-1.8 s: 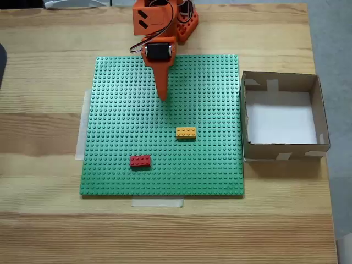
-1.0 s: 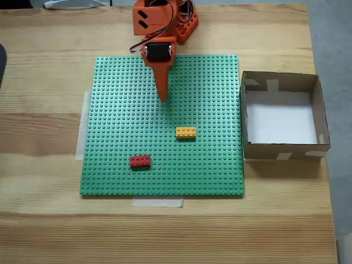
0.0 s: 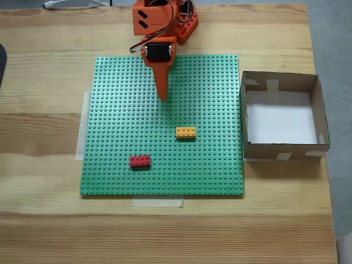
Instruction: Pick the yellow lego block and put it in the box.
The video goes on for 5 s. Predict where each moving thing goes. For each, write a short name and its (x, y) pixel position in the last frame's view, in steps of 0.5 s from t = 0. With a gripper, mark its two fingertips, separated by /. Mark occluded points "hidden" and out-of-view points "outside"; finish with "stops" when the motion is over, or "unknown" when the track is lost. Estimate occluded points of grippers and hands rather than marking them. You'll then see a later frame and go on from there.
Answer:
orange robot gripper: (163, 101)/(163, 98) (163, 101)/(163, 98) (162, 97)/(162, 95) (163, 96)/(163, 93) (171, 108)/(169, 99) (178, 119)/(176, 105) (184, 130)/(181, 111) (185, 139)/(183, 116) (187, 147)/(184, 124) (188, 149)/(185, 129) (187, 142)/(186, 127)

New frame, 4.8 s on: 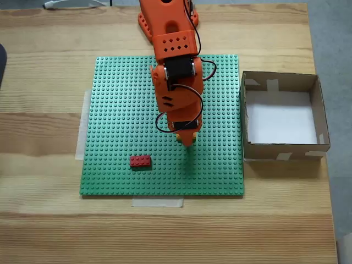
yellow lego block: (186, 133) (188, 128) (189, 123) (222, 90) (262, 74) (285, 91) (287, 113) (285, 120) (280, 119) (280, 120) (280, 122)
orange robot gripper: (187, 145)/(185, 129) (188, 138)/(187, 124) (190, 131)/(188, 119) (225, 95)/(220, 87) (267, 77)/(259, 72) (290, 95)/(281, 88) (293, 119)/(283, 110) (292, 127)/(281, 117) (287, 124)/(276, 114) (288, 114)/(278, 108) (289, 105)/(279, 101)

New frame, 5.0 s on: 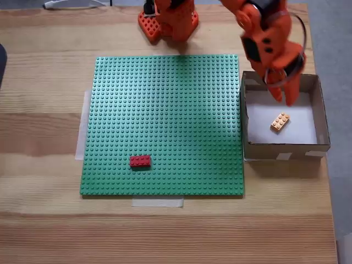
orange robot gripper: (289, 105)/(279, 101) (234, 97)/(228, 94) (188, 91)/(186, 88) (177, 88)/(177, 86) (169, 87)/(169, 86) (162, 94)/(162, 93) (158, 101)/(158, 99) stops

